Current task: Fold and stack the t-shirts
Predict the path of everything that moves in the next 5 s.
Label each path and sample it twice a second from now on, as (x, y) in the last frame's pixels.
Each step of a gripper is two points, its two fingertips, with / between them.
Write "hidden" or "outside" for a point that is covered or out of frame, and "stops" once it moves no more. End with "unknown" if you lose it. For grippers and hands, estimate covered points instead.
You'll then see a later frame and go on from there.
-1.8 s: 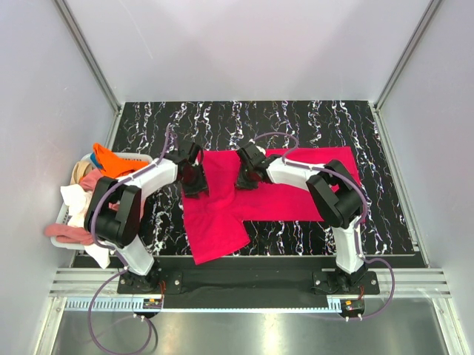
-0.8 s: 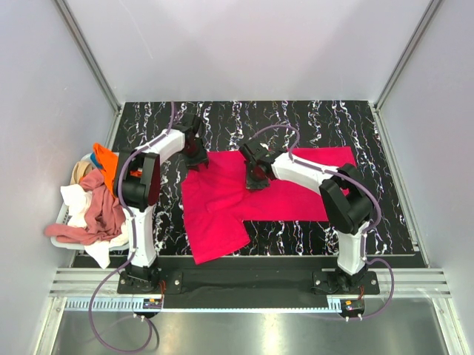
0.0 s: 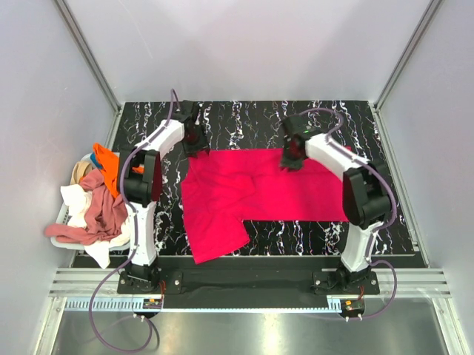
bright red t-shirt: (259, 194) (262, 186) (267, 180) (270, 177) (270, 177) (270, 177) (270, 176) (272, 176) (277, 176) (280, 168) (281, 165)
robot's left gripper: (197, 157)/(207, 154) (198, 152)/(207, 149) (204, 142)/(213, 138) (195, 195)/(208, 193) (190, 231)/(201, 228) (197, 234)/(204, 232) (200, 231)/(200, 231) (199, 227)/(199, 227) (198, 207)/(198, 207) (195, 166)/(195, 166) (198, 152)/(198, 152)
robot's right gripper: (283, 170)/(287, 171) (329, 164)/(332, 166) (336, 148)/(341, 150) (341, 158)/(345, 161) (338, 172)/(342, 177) (361, 189)/(365, 197) (370, 205)/(373, 213) (367, 205)/(369, 209) (375, 201)/(375, 201) (372, 183)/(372, 183) (370, 170)/(370, 170)

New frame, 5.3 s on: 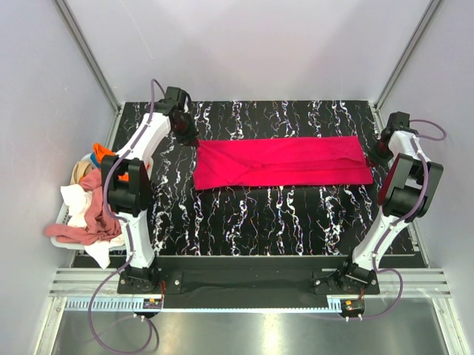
bright red t-shirt: (281, 163) (282, 162) (282, 161) (282, 161) (282, 161) (282, 161) (283, 161) (283, 161) (282, 158) (280, 152) (278, 149)
robot's left gripper: (198, 145)/(198, 145) (199, 142)/(199, 142) (203, 141)/(203, 141) (205, 140)/(205, 140) (208, 126)/(211, 124) (208, 181)/(211, 180) (197, 184)/(200, 182) (192, 175)/(197, 173) (222, 165)/(226, 164) (224, 132)/(228, 130) (245, 108)/(252, 105)
robot's right gripper: (369, 166)/(369, 166) (367, 162)/(367, 162) (368, 155)/(369, 156) (353, 157)/(354, 158) (342, 150)/(345, 152) (243, 161)/(250, 158) (257, 171)/(261, 169) (262, 174)/(267, 173) (274, 155)/(280, 155) (286, 145)/(293, 147) (318, 146)/(324, 148)

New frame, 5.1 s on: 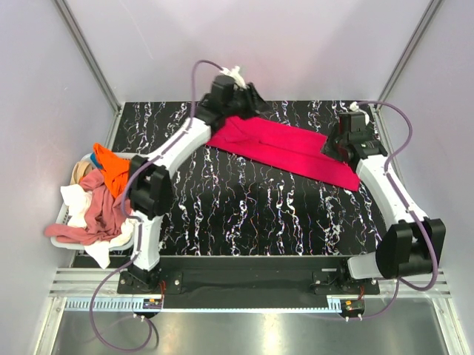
bright red t-shirt: (278, 149) (277, 151) (272, 166) (263, 193) (266, 191) (270, 189) (274, 188) (274, 186) (258, 181) (237, 176) (237, 176)
robot's left gripper: (264, 111)/(270, 108) (288, 163)/(290, 163) (269, 183)/(270, 183) (227, 168)/(231, 167) (227, 145)/(230, 145) (253, 136)/(256, 134) (247, 137)/(255, 135) (261, 194)/(265, 194) (238, 185)/(242, 184) (223, 187)/(230, 186) (208, 216)/(214, 215)
robot's right gripper: (322, 149)/(328, 152) (321, 147)/(327, 150) (321, 148)/(327, 151) (311, 169)/(317, 171) (307, 161)/(312, 164) (305, 160)/(311, 163) (305, 163)/(311, 166) (307, 169)/(313, 172) (298, 180)/(302, 182) (273, 213)/(278, 215) (249, 239)/(255, 240)

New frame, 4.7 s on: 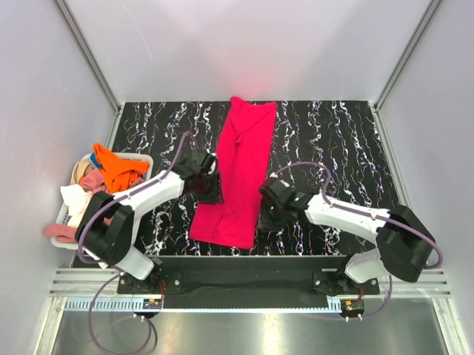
bright red t-shirt: (237, 176) (239, 177) (244, 180) (246, 181) (247, 181) (248, 182) (249, 183) (250, 182) (249, 163) (249, 153) (250, 149)
robot's left gripper: (216, 202)/(223, 202) (206, 221)/(212, 221) (209, 226)/(216, 225) (207, 238)/(216, 237) (212, 245)/(217, 244) (213, 246)/(219, 244) (219, 248)/(219, 248) (225, 241)/(225, 241) (225, 182)/(225, 182) (229, 142)/(229, 142) (221, 140)/(224, 138)
robot's right gripper: (257, 228)/(262, 229) (252, 241)/(252, 241) (270, 244)/(270, 244) (275, 246)/(281, 248) (277, 252)/(277, 252) (279, 253)/(279, 253) (280, 252)/(280, 252) (286, 242)/(286, 242) (273, 184)/(273, 184) (271, 143)/(271, 143) (274, 138)/(278, 138)

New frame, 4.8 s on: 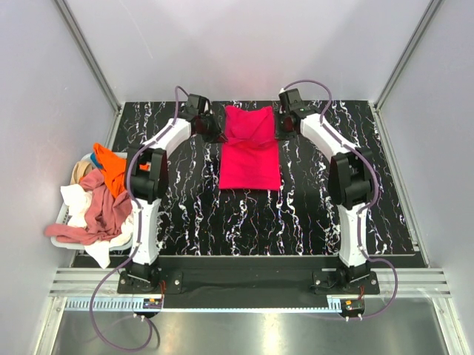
bright red t-shirt: (250, 149) (250, 149) (250, 149) (250, 149) (250, 149) (249, 151) (249, 154) (249, 158) (248, 161) (249, 165) (249, 166)
robot's left gripper: (226, 140)/(226, 140) (212, 151)/(220, 146) (218, 173)/(226, 170) (218, 175)/(224, 173) (223, 175)/(223, 175) (222, 178)/(222, 178) (220, 180)/(220, 180) (220, 189)/(220, 189) (219, 195)/(219, 195) (218, 200)/(219, 199) (227, 140)/(230, 138)
robot's right gripper: (277, 140)/(277, 140) (275, 147)/(281, 147) (277, 170)/(282, 171) (277, 178)/(282, 178) (275, 179)/(279, 179) (277, 181)/(277, 181) (278, 183)/(278, 183) (279, 187)/(279, 187) (280, 196)/(280, 196) (280, 201)/(280, 201) (278, 188)/(281, 188)

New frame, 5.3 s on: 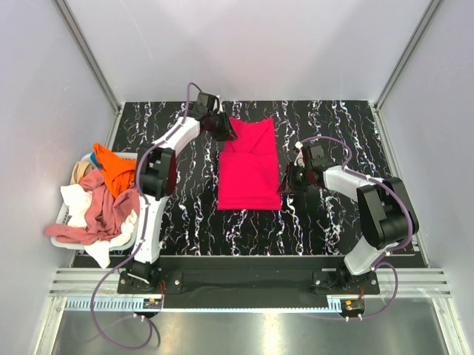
bright red t-shirt: (249, 166) (249, 166) (249, 166) (249, 166) (249, 166) (249, 166) (252, 168) (254, 170) (257, 176) (258, 178) (258, 170)
robot's left gripper: (233, 139)/(236, 137) (234, 144)/(237, 143) (233, 144)/(239, 141) (214, 141)/(223, 138) (213, 212)/(224, 209) (218, 211)/(226, 208) (218, 213)/(226, 210) (224, 213)/(224, 213) (227, 217)/(227, 217) (227, 210)/(227, 210) (226, 158)/(226, 158)
robot's right gripper: (278, 192)/(282, 193) (281, 198)/(281, 198) (283, 200)/(285, 201) (280, 200)/(288, 206) (276, 205)/(283, 211) (280, 208)/(280, 208) (283, 211)/(283, 211) (284, 212)/(284, 212) (291, 212)/(291, 212) (299, 208)/(299, 208) (293, 163)/(293, 163)

